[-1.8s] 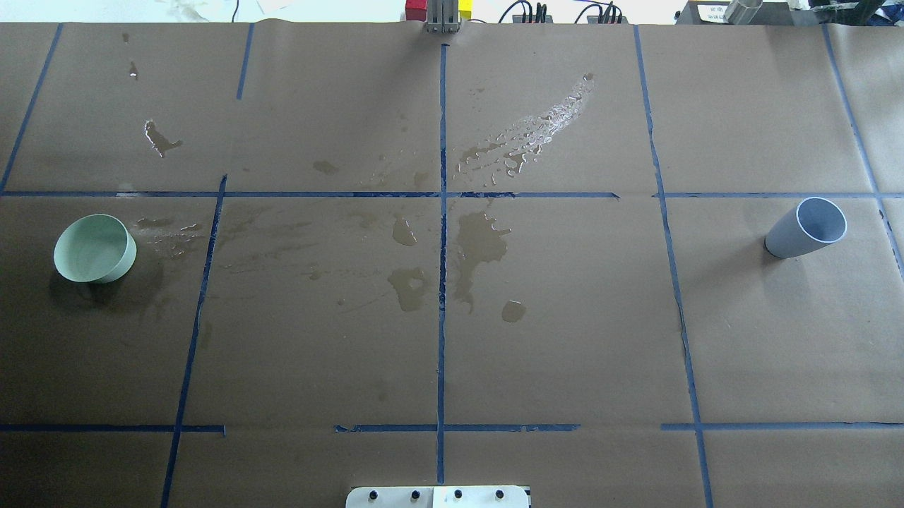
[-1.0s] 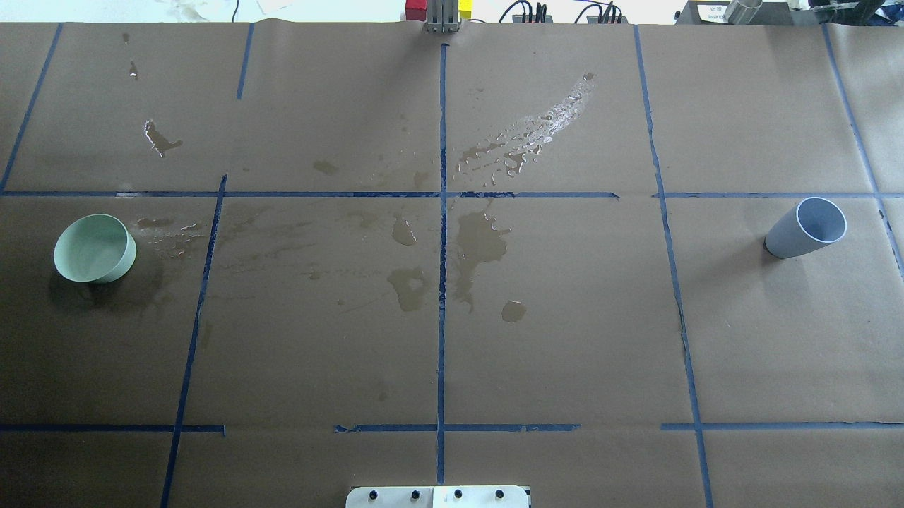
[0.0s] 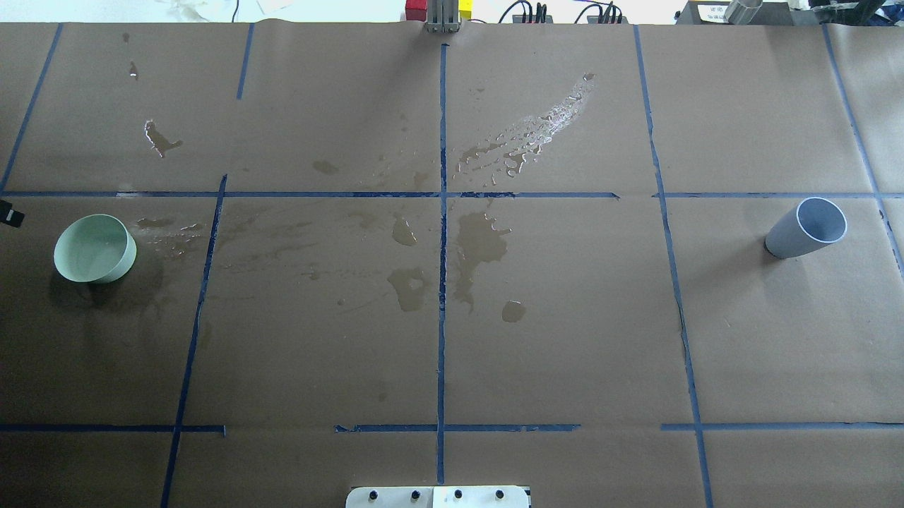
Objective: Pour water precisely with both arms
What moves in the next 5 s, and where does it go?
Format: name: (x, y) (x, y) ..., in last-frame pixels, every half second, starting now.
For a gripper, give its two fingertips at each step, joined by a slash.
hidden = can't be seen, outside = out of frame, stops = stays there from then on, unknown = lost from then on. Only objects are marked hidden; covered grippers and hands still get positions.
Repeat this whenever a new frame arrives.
mint green bowl: (95, 248) (95, 248) (95, 248) (98, 251) (102, 253) (121, 241) (175, 212) (273, 183) (361, 208) (427, 234) (440, 240)
robot's left gripper: outside/(15, 221) (3, 247)/(50, 247) (27, 259)/(72, 255) (50, 261)/(88, 257) (70, 261)/(78, 260) (89, 250)/(90, 250) (146, 204)/(148, 204) (269, 197)/(270, 197) (373, 236)/(375, 235) (402, 248)/(403, 248) (405, 251)/(410, 250)

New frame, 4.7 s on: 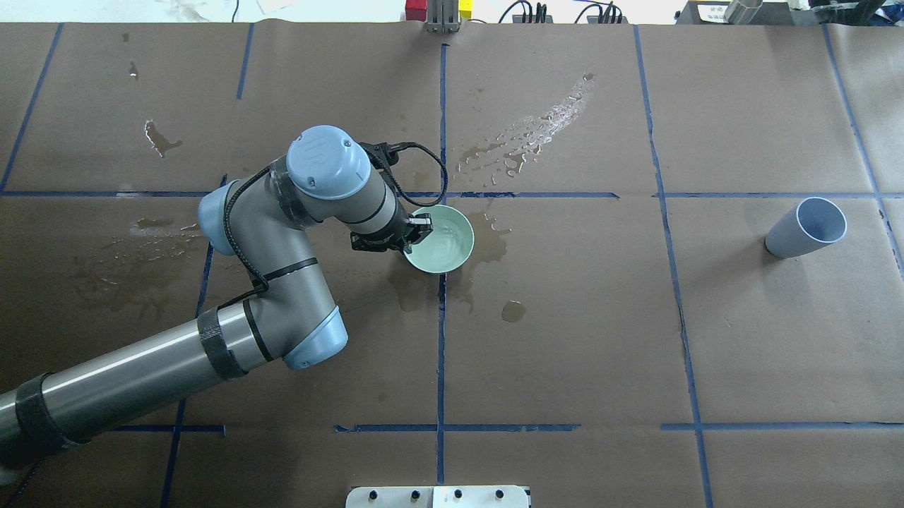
robot's left gripper: (405, 248)/(406, 248) (401, 254)/(416, 250) (373, 244)/(423, 234) (297, 221)/(352, 218) (260, 214)/(315, 215) stops
robot's right gripper: outside outside outside outside outside (892, 216)/outside (848, 249)/(903, 241) (805, 268)/(857, 261) (786, 275)/(837, 269) (777, 264)/(827, 258) (769, 252)/(820, 246)

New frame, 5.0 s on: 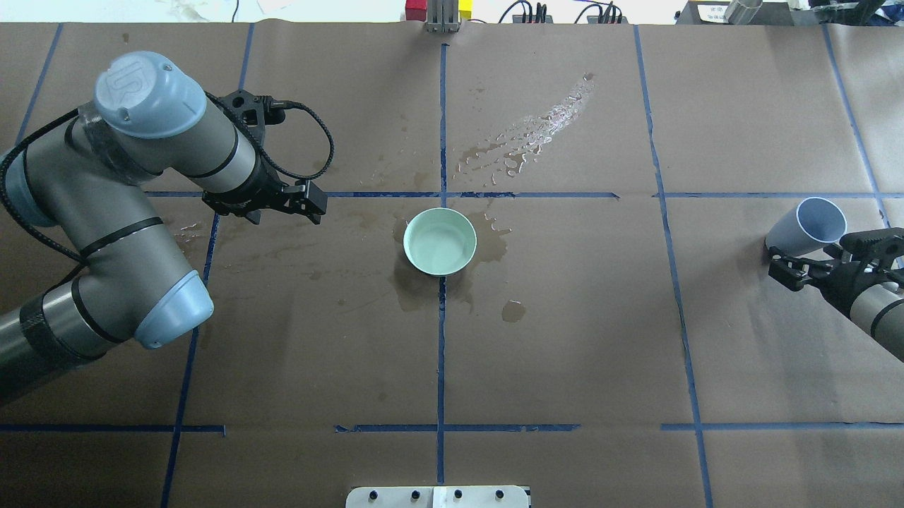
tall blue cup: (805, 229) (803, 228) (802, 227) (802, 226) (802, 226) (801, 224) (792, 202) (760, 173) (748, 164) (672, 151) (587, 165)
robot's right gripper: (769, 252)/(819, 246) (761, 242)/(811, 236) (761, 240)/(811, 234) (763, 236)/(815, 231) (763, 234)/(814, 229) (764, 229)/(806, 225) (759, 211)/(802, 205) (721, 185)/(764, 176) (699, 173)/(743, 160) (638, 165)/(681, 150) (546, 178)/(589, 160)

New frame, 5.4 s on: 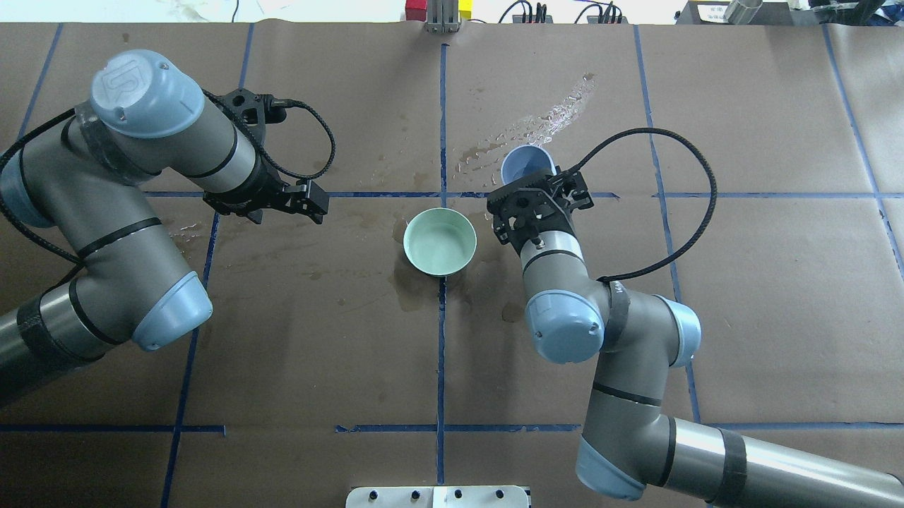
tall blue cup: (527, 175) (510, 186) (504, 190) (501, 194) stops
robot's right gripper: (513, 195)/(553, 175) (506, 207)/(540, 182) (506, 208)/(532, 178) (499, 210)/(518, 177) (498, 211)/(510, 176) stops

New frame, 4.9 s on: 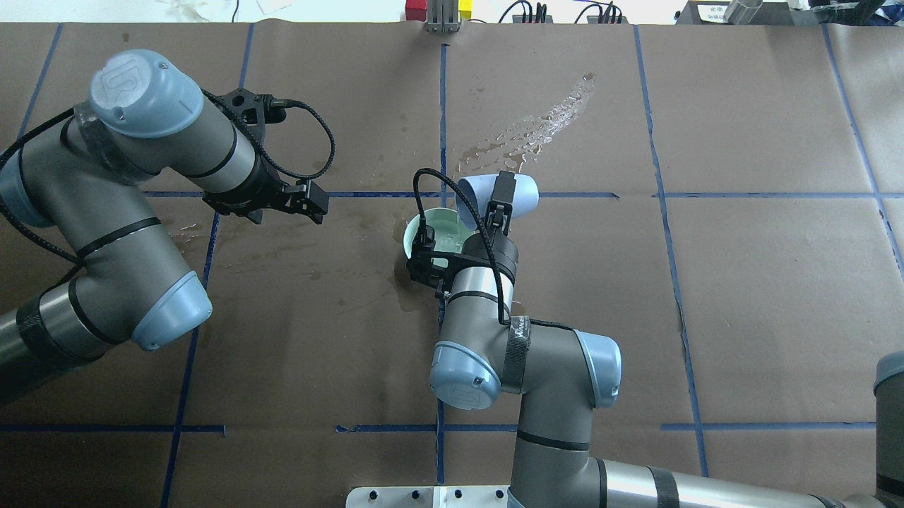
tall blue cup: (496, 198) (494, 195) (489, 175) (502, 158) (539, 144) (626, 137) (693, 149) (748, 172) (790, 190) (803, 198) (814, 207)
robot's right gripper: (497, 212)/(505, 177) (495, 207)/(505, 172) (488, 193)/(505, 155) (482, 185)/(514, 153) (518, 167)/(562, 142) (596, 153)/(646, 141) (687, 166)/(734, 155) (729, 184)/(773, 176) (754, 201)/(796, 194) (770, 211)/(812, 205) (779, 218)/(820, 212)

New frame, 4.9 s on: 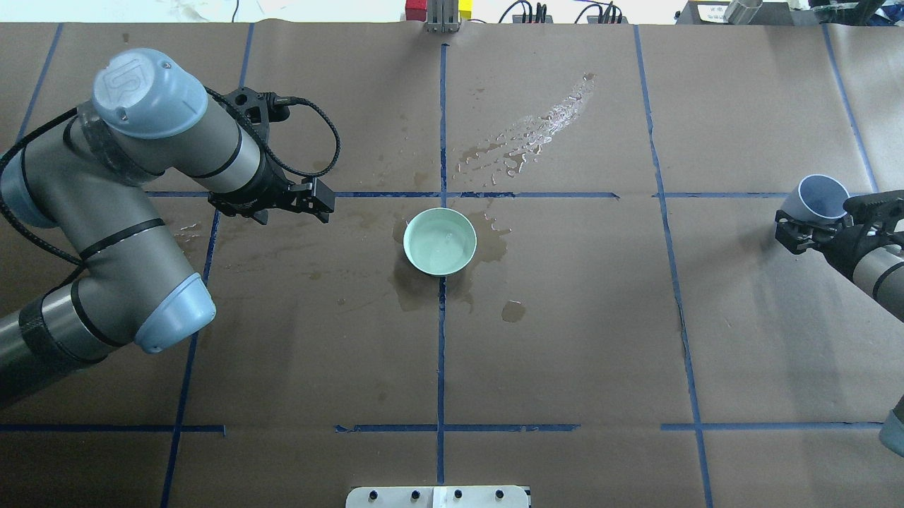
robot's left gripper: (267, 219)/(323, 217) (267, 220)/(323, 218) (267, 220)/(323, 218) (268, 219)/(324, 218) (267, 219)/(323, 218) (268, 219)/(324, 218) (273, 220)/(329, 218) (286, 230)/(342, 227) (320, 240)/(375, 234) (352, 246)/(407, 237) (377, 250)/(427, 238)
robot's right gripper: (778, 217)/(819, 211) (777, 219)/(822, 212) (778, 220)/(828, 213) (792, 229)/(841, 222) (787, 247)/(834, 239) (820, 275)/(864, 264) (870, 273)/outside outside outside outside outside

